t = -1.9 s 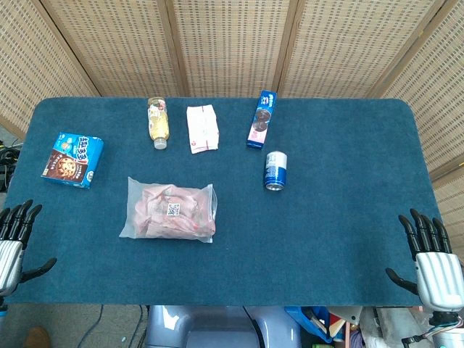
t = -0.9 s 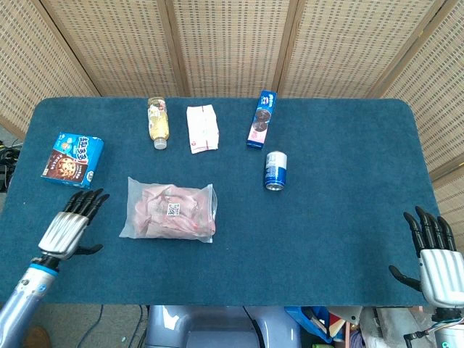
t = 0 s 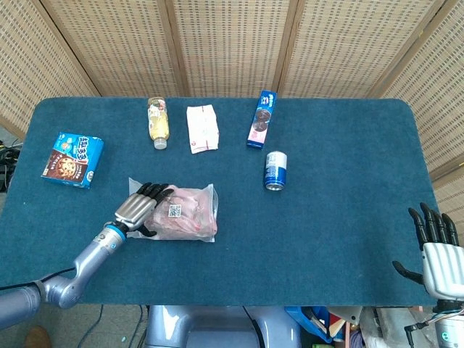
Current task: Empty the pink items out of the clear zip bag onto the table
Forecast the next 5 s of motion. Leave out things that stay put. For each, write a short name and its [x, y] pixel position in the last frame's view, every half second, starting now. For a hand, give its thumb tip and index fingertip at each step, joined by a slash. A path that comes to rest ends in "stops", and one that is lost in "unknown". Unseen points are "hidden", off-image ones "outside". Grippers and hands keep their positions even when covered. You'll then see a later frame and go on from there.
clear zip bag: [172, 211] [183, 213] [188, 205] [210, 192] [247, 192] [274, 194] [278, 192] [275, 190] [281, 194] [282, 198] [283, 200]
pink patterned cloth: [176, 212] [186, 213] [191, 206] [213, 194] [250, 194] [276, 196] [278, 194] [275, 192] [281, 196] [281, 199] [282, 200]
left robot hand: [156, 233]/[173, 190] [166, 230]/[178, 199] [170, 220]/[179, 193] [184, 207]/[198, 179] [216, 202]/[237, 177] [240, 205]/[259, 179] [243, 207]/[260, 178] [242, 207]/[256, 178] [247, 210]/[263, 180] [249, 210]/[267, 181] [251, 209]/[269, 182]
right robot hand: [393, 262]/[409, 209] [394, 260]/[409, 207] [389, 262]/[403, 209] [371, 256]/[377, 209] [349, 242]/[350, 205] [338, 236]/[338, 201] [336, 225]/[337, 191] [330, 212]/[331, 180] [318, 215]/[313, 182] [315, 220]/[309, 179] [313, 221]/[305, 182]

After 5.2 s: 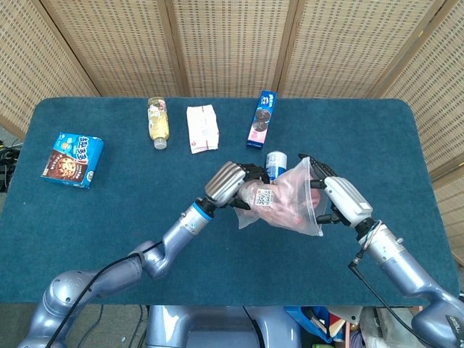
clear zip bag: [283, 199] [281, 198] [278, 190] [272, 193] [283, 210] [287, 219] [286, 215] [263, 211] [256, 222] [252, 216] [250, 224]
pink patterned cloth: [282, 200] [280, 199] [278, 189] [272, 191] [283, 209] [287, 218] [286, 214] [264, 210] [257, 221] [252, 215] [251, 222]
left robot hand: [251, 209]/[268, 181] [249, 208]/[267, 181] [244, 203]/[270, 165] [233, 200]/[250, 153] [213, 196]/[227, 148] [195, 201]/[211, 156] [198, 210]/[217, 167] [207, 218]/[227, 177] [218, 224]/[240, 183] [227, 229]/[247, 186] [228, 230]/[249, 186]
right robot hand: [312, 220]/[304, 186] [310, 220]/[302, 187] [299, 207]/[301, 201] [298, 210]/[300, 203] [297, 212]/[299, 204] [297, 210]/[299, 201] [291, 202]/[292, 193] [276, 206]/[276, 196] [261, 208]/[260, 199] [255, 207]/[255, 199] [254, 207]/[254, 197]

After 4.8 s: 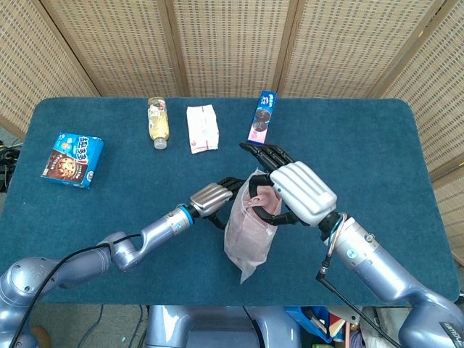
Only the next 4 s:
clear zip bag: [252, 225] [249, 224] [252, 219] [249, 220] [248, 220] [244, 197] [186, 200] [134, 201] [109, 199]
pink patterned cloth: [252, 223] [249, 222] [252, 217] [249, 219] [248, 219] [246, 196] [247, 193] [253, 193] [261, 194]
left robot hand: [230, 228]/[250, 184] [226, 231]/[247, 188] [228, 231]/[245, 193] [228, 228]/[236, 205] [225, 223]/[229, 215] [204, 204]/[213, 190] [138, 192]/[143, 183] [81, 184]/[84, 177] [54, 182]/[57, 175]
right robot hand: [254, 207]/[253, 197] [254, 207]/[254, 197] [254, 207]/[254, 197] [252, 208]/[252, 199] [252, 208]/[252, 199] [271, 194]/[271, 186] [288, 196]/[289, 189] [306, 197]/[307, 191] [316, 198]/[318, 191]

